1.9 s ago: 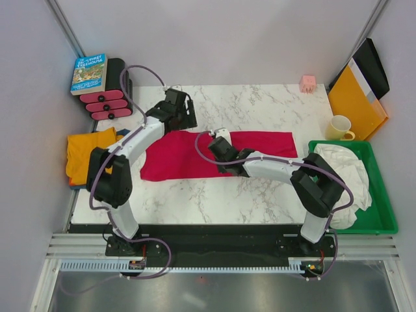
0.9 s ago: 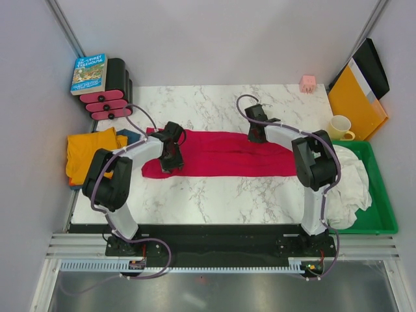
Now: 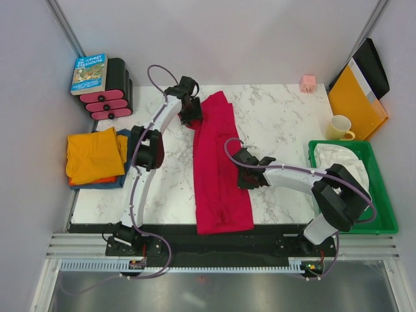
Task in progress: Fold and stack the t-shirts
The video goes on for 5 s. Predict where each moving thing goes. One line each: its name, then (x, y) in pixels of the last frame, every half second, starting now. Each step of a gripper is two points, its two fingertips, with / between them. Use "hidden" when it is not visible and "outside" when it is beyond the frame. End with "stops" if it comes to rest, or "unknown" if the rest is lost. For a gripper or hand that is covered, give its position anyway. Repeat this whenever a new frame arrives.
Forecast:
red t-shirt: (220, 163) (219, 162) (220, 162) (223, 160) (227, 155) stops
robot's left gripper: (192, 126)/(202, 123) (182, 113)/(194, 110) (184, 143)/(195, 141) (195, 126)/(205, 123) (200, 122)/(210, 119) (188, 115)/(201, 111) (203, 176)/(217, 177) (203, 199)/(217, 200) (196, 201)/(210, 200) (181, 203)/(197, 202) (194, 207)/(208, 207)
robot's right gripper: (242, 186)/(243, 186) (232, 121)/(232, 121) (224, 127)/(224, 127) (238, 122)/(238, 122) (251, 117)/(251, 117) (250, 116)/(253, 117) (252, 158)/(255, 159) (259, 169)/(262, 169) (261, 175)/(264, 175) (262, 177)/(265, 177) (265, 188)/(267, 189)

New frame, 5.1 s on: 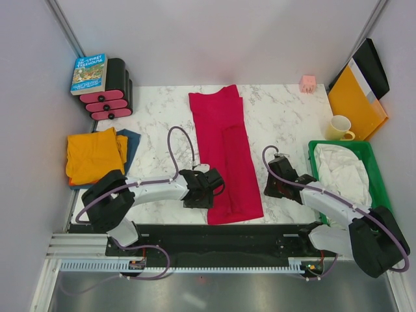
robot's left gripper: (193, 206)/(208, 207) (180, 209)/(196, 208) (173, 194)/(189, 192) (182, 208)/(197, 209) (190, 216)/(205, 216) (200, 215)/(209, 215) (204, 217)/(204, 217) (204, 217)/(204, 217) (204, 217)/(204, 217) (197, 213)/(197, 213) (203, 194)/(203, 194)
robot's right gripper: (265, 192)/(267, 192) (250, 199)/(252, 200) (255, 163)/(259, 163) (266, 165)/(270, 165) (267, 172)/(272, 172) (264, 177)/(269, 177) (257, 192)/(263, 192) (251, 206)/(259, 207) (251, 210)/(251, 210) (245, 216)/(245, 216) (235, 189)/(235, 189)

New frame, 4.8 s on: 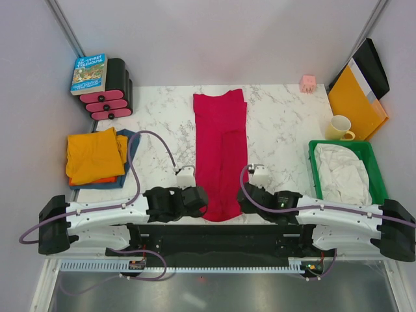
red t-shirt: (221, 155) (220, 141) (221, 135) (222, 131) (222, 131) (222, 131) (222, 134) (225, 143) (226, 155) (226, 162) (226, 162)
robot's left gripper: (198, 204)/(198, 204) (198, 177)/(198, 177) (203, 142)/(203, 142) (205, 133)/(205, 133) (198, 130)/(210, 129) (196, 133)/(200, 132) (203, 155)/(206, 155) (202, 165)/(206, 165) (197, 191)/(201, 191) (186, 190)/(205, 190) (180, 205)/(193, 204)
robot's right gripper: (240, 202)/(240, 202) (238, 175)/(238, 175) (243, 147)/(243, 147) (242, 138)/(242, 138) (236, 137)/(243, 138) (227, 134)/(227, 134) (229, 139)/(229, 139) (235, 141)/(235, 141) (236, 172)/(236, 172) (239, 162)/(247, 163) (242, 164)/(255, 166)

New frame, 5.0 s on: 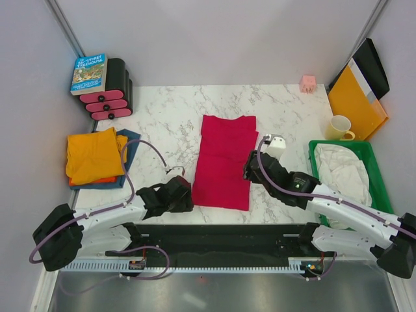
red t-shirt: (226, 162) (226, 162) (226, 162) (226, 162) (226, 162) (225, 163) (225, 166) (227, 163) (228, 157) (229, 149) (229, 143)
robot's left gripper: (181, 205)/(193, 204) (185, 202)/(196, 202) (196, 199)/(196, 199) (196, 199)/(196, 199) (196, 200)/(196, 200) (196, 201)/(196, 201) (193, 203)/(193, 203) (195, 193)/(195, 193) (203, 172)/(203, 172) (207, 136)/(207, 136) (210, 119)/(210, 119)
robot's right gripper: (244, 167)/(257, 168) (251, 176)/(264, 178) (254, 180)/(266, 183) (245, 211)/(258, 212) (238, 205)/(251, 206) (241, 206)/(251, 208) (241, 210)/(241, 210) (241, 201)/(241, 201) (251, 177)/(251, 177) (260, 152)/(260, 152) (255, 131)/(255, 131)

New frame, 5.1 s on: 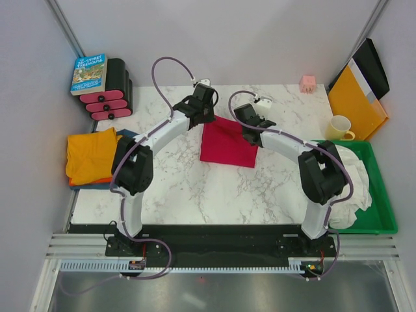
robot's left gripper: (210, 118)/(210, 118) (203, 115)/(213, 114) (214, 136)/(218, 136) (201, 145)/(217, 143) (158, 142)/(180, 137) (134, 154)/(155, 151) (132, 150)/(153, 147) (133, 148)/(154, 146) (133, 148)/(154, 146) (145, 136)/(165, 141) (170, 138)/(186, 138)
robot's right gripper: (254, 130)/(254, 130) (241, 121)/(247, 122) (240, 127)/(240, 127) (232, 115)/(247, 118) (245, 119)/(270, 119) (258, 147)/(284, 146) (261, 155)/(287, 153) (253, 152)/(278, 150) (247, 131)/(272, 132) (244, 140)/(269, 142) (252, 137)/(256, 138)

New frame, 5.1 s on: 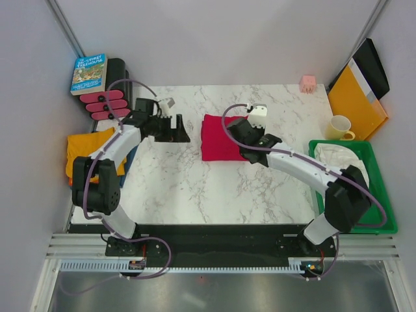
red t-shirt: (229, 138) (229, 138) (229, 138) (229, 138) (229, 138) (229, 139) (229, 140) (216, 140) (191, 134) (158, 130) (138, 128)
robot's left gripper: (173, 139)/(188, 140) (187, 142)/(202, 143) (195, 139)/(209, 141) (196, 139)/(210, 140) (204, 140)/(218, 140) (211, 145)/(220, 144) (211, 146)/(211, 146) (200, 143)/(200, 143) (186, 132)/(186, 132) (145, 121)/(145, 121) (132, 115)/(132, 115)
robot's right gripper: (253, 138)/(254, 138) (233, 123)/(236, 124) (233, 130)/(233, 130) (232, 138)/(232, 138) (232, 138)/(232, 138) (232, 138)/(232, 138) (230, 139)/(230, 139) (223, 131)/(230, 132) (238, 129)/(246, 130) (247, 141)/(255, 142) (246, 150)/(254, 151)

